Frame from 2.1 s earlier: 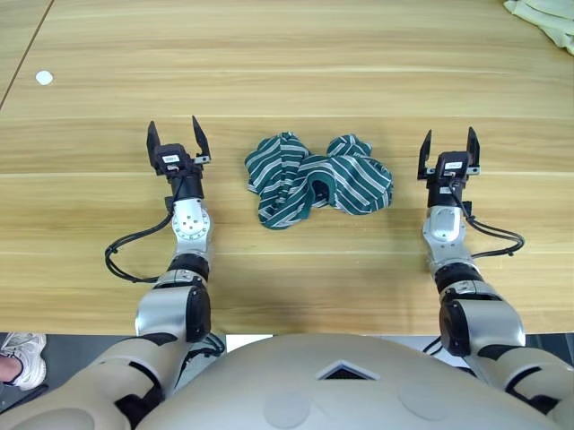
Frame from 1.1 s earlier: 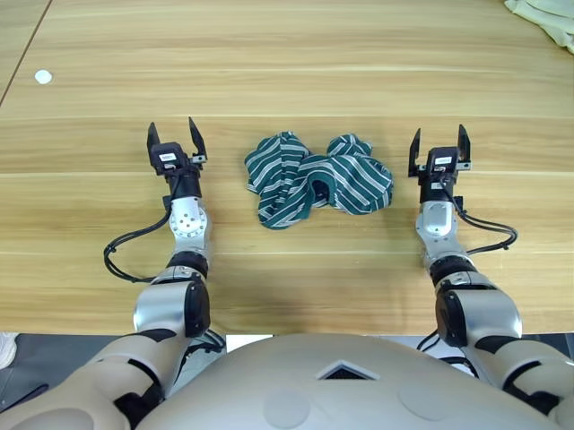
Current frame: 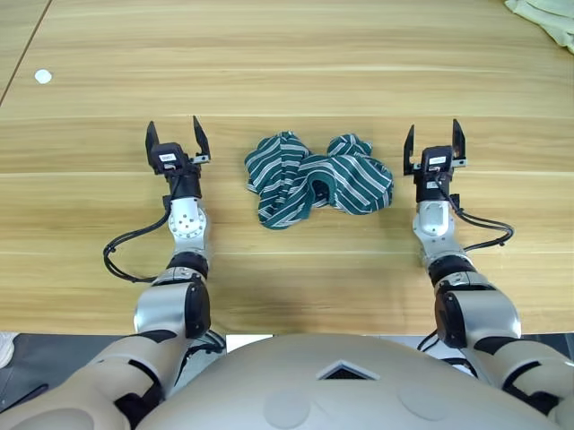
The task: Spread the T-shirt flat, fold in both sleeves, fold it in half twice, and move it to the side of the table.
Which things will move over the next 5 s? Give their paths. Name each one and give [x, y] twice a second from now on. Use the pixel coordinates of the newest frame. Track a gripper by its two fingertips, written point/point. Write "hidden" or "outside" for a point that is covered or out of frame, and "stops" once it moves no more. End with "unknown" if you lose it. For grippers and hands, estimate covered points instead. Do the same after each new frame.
green striped T-shirt: [316, 179] [316, 179] [317, 180] [323, 184] [325, 185] [325, 185] [325, 185] [325, 185] [325, 185] [329, 182] [317, 77]
left gripper: [151, 121]/[194, 116] [258, 153]/[289, 200] [238, 106]/[275, 143] [256, 150]/[278, 184] [251, 186]/[272, 226] [256, 190]/[264, 228] [265, 191]/[266, 227] [266, 194]/[266, 216] [266, 198]/[265, 202] [241, 168]/[243, 175] [184, 0]/[192, 4]
right gripper: [413, 125]/[455, 118] [349, 217]/[371, 182] [346, 179]/[360, 147] [381, 202]/[392, 169] [418, 191]/[445, 156] [408, 219]/[422, 189] [399, 225]/[406, 194] [396, 220]/[400, 200] [395, 213]/[395, 208] [447, 165]/[449, 155] [481, 0]/[490, 0]

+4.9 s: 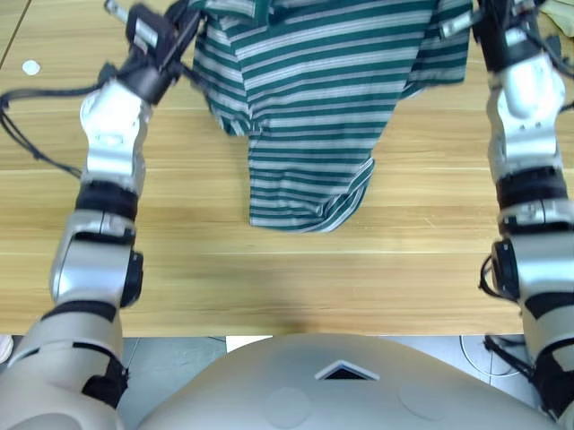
green striped T-shirt: [319, 94] [309, 7] [315, 68] [321, 128] [325, 165] [325, 165] [325, 165] [325, 165] [327, 164] stops
left gripper: [194, 0]/[202, 5] [143, 0]/[152, 0] [169, 68]/[180, 77] [195, 136]/[208, 154] [205, 177]/[217, 199] [203, 175]/[208, 192] [218, 170]/[220, 185] [227, 168]/[227, 176] [239, 160]/[239, 164] [259, 163]/[259, 171] [281, 179]/[282, 191]
right gripper: [480, 0]/[489, 0] [484, 0]/[495, 0] [451, 80]/[463, 71] [417, 160]/[431, 141] [401, 185]/[417, 162] [406, 151]/[424, 131] [407, 155]/[425, 136] [408, 156]/[426, 137] [410, 156]/[428, 137] [412, 155]/[431, 137] [415, 153]/[434, 135]

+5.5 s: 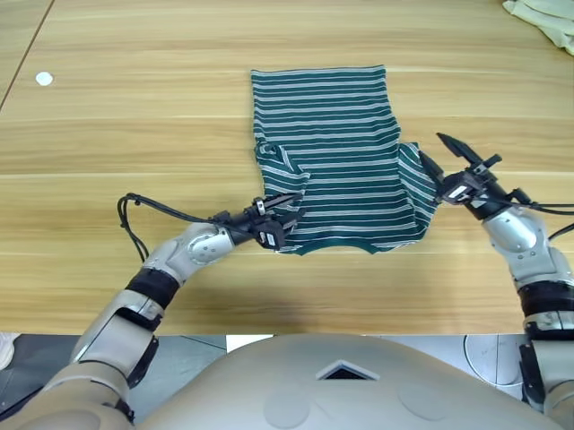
green striped T-shirt: [332, 162] [332, 162] [331, 163] [329, 168] [326, 176] [321, 176] [319, 176] [319, 176] [317, 175] [314, 173] [312, 172]
left gripper: [302, 194]/[305, 211] [298, 212]/[299, 230] [293, 229]/[295, 247] [286, 236]/[288, 254] [268, 227]/[271, 245] [268, 183]/[281, 204] [248, 125]/[262, 152] [241, 127]/[258, 150] [244, 140]/[260, 162] [248, 149]/[262, 173] [253, 152]/[266, 175]
right gripper: [418, 150]/[437, 133] [441, 139]/[463, 120] [458, 130]/[481, 110] [450, 132]/[472, 114] [441, 144]/[461, 125] [429, 204]/[439, 187] [418, 210]/[420, 193] [417, 203]/[417, 194] [407, 197]/[406, 191] [378, 186]/[378, 182] [355, 183]/[358, 172]

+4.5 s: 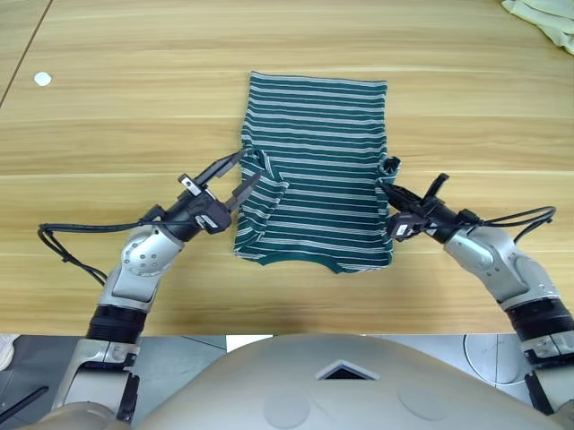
green striped T-shirt: [314, 173] [312, 172] [312, 172] [312, 172] [312, 172] [312, 172] [312, 172] [314, 175] [324, 191] [320, 197] [318, 150]
left gripper: [248, 149]/[262, 173] [253, 152]/[266, 175] [215, 161]/[225, 180] [232, 205]/[234, 228] [249, 228]/[246, 250] [249, 237]/[247, 244] [249, 237]/[247, 243] [257, 239]/[256, 244] [282, 267]/[279, 272] [267, 271]/[266, 278] [254, 145]/[256, 150]
right gripper: [378, 186]/[378, 182] [355, 183]/[358, 172] [371, 203]/[380, 182] [391, 234]/[400, 212] [394, 252]/[400, 229] [375, 269]/[377, 244] [374, 260]/[374, 245] [374, 257]/[374, 253] [404, 262]/[403, 257] [406, 256]/[406, 250] [394, 140]/[394, 133]

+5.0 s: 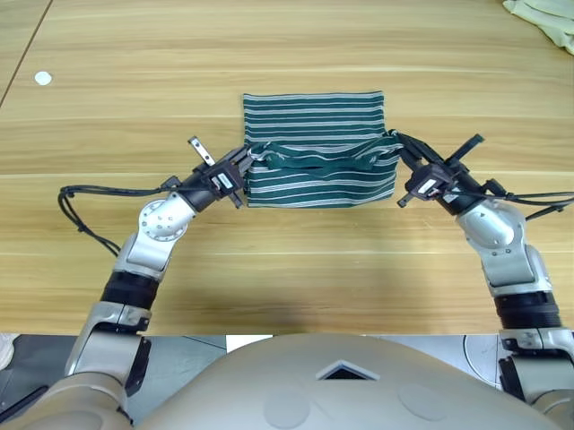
green striped T-shirt: [318, 150] [316, 145] [314, 139] [321, 150] [341, 185] [346, 200] [328, 184] [321, 195] [321, 201] stops
left gripper: [254, 145]/[256, 150] [240, 117]/[247, 126] [226, 89]/[238, 101] [231, 67]/[245, 83] [263, 54]/[275, 74] [287, 69]/[297, 90] [300, 125]/[308, 143] [306, 172]/[315, 188] [239, 182]/[248, 203] [264, 239]/[262, 263] [278, 251]/[273, 272]
right gripper: [394, 140]/[394, 133] [365, 123]/[370, 107] [337, 107]/[345, 81] [330, 105]/[344, 73] [355, 126]/[376, 92] [384, 125]/[411, 96] [419, 93]/[451, 75] [418, 107]/[449, 91] [418, 207]/[433, 186] [391, 264]/[394, 240] [380, 272]/[381, 248]

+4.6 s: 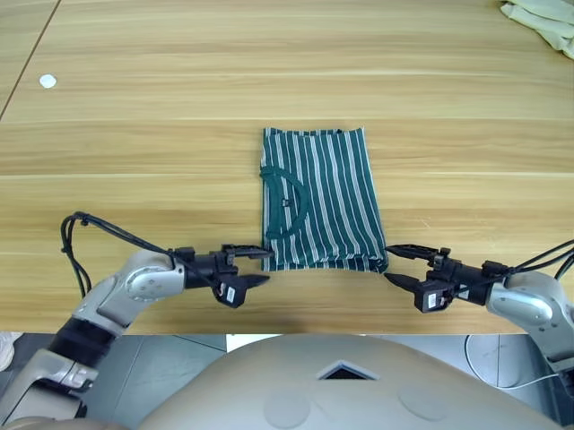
green striped T-shirt: [321, 201] [321, 200] [321, 200] [321, 199] [318, 204] [317, 194] [316, 178] [316, 166] [314, 156] [313, 155] [430, 145]
left gripper: [274, 253]/[270, 278] [279, 250]/[274, 271] [283, 248]/[278, 265] [285, 246]/[281, 256] [282, 254]/[279, 259] [280, 232]/[277, 239] [276, 188]/[275, 195] [267, 145]/[271, 154] [252, 109]/[263, 126] [224, 91]/[242, 108] [114, 101]/[142, 99]
right gripper: [384, 273]/[385, 248] [379, 271]/[380, 248] [374, 269]/[374, 247] [370, 263]/[371, 250] [372, 261]/[372, 254] [374, 225]/[375, 218] [371, 175]/[374, 167] [359, 143]/[363, 131] [330, 140]/[342, 120] [293, 149]/[308, 125] [422, 141]/[445, 127]

